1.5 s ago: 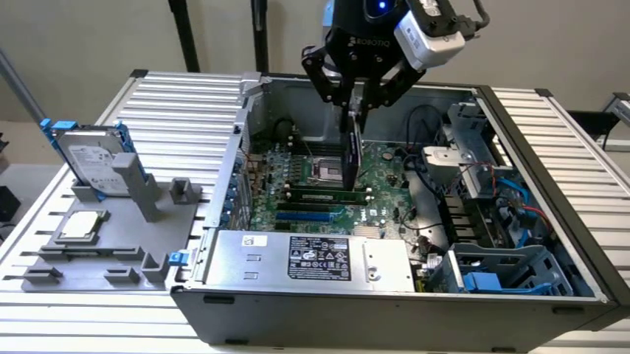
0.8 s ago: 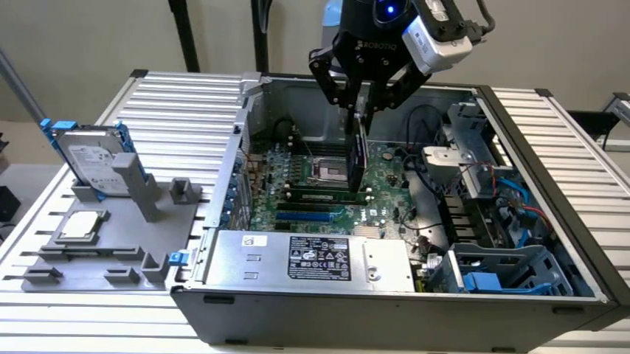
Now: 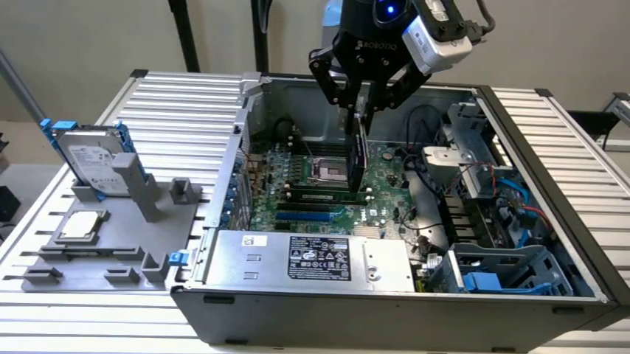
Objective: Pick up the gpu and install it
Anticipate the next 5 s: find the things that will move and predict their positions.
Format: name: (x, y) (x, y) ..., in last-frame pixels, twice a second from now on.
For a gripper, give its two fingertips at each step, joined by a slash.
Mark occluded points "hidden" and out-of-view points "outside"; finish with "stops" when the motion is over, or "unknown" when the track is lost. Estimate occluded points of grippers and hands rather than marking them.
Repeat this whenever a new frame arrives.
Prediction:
gripper: (363, 130)/(349, 129) (363, 130)/(350, 129) (363, 130)/(350, 130) (363, 130)/(350, 131) (363, 131)/(351, 132) (363, 132)/(351, 134) (363, 133)/(352, 136) (362, 135)/(352, 138) (362, 137)/(352, 141) (361, 140)/(353, 145) (361, 142)/(353, 148)

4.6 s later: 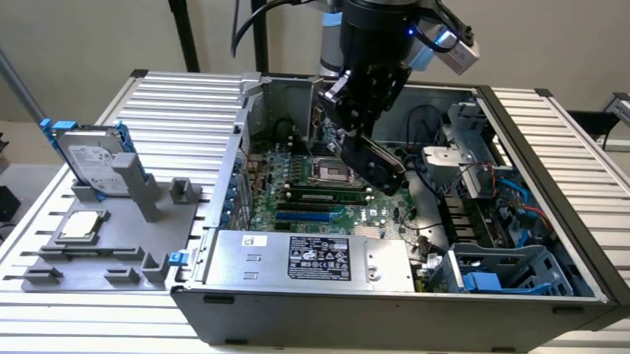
black graphics card: (358, 155) (357, 156) (357, 158) (356, 159) (355, 160) (354, 161) (352, 162) (349, 163) (342, 166) (335, 169) (328, 172)
gripper: (361, 140)/(353, 145) (361, 143)/(353, 148) (360, 145)/(354, 151) (359, 147)/(354, 153) (359, 148)/(354, 156) (358, 150)/(355, 157) (358, 152)/(355, 160) (356, 156)/(355, 164) (346, 159)/(345, 167) (334, 163)/(332, 171) (330, 167)/(329, 174)

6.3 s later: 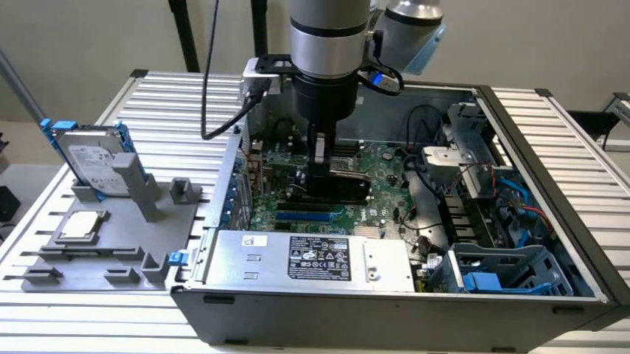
black graphics card: (314, 181) (310, 184) (307, 186) (303, 189) (301, 191) stops
gripper: (319, 174)/(319, 182) (313, 177)/(312, 186) (311, 183)/(310, 191) (306, 185)/(305, 194) (306, 186)/(305, 194) (306, 186)/(305, 195) stops

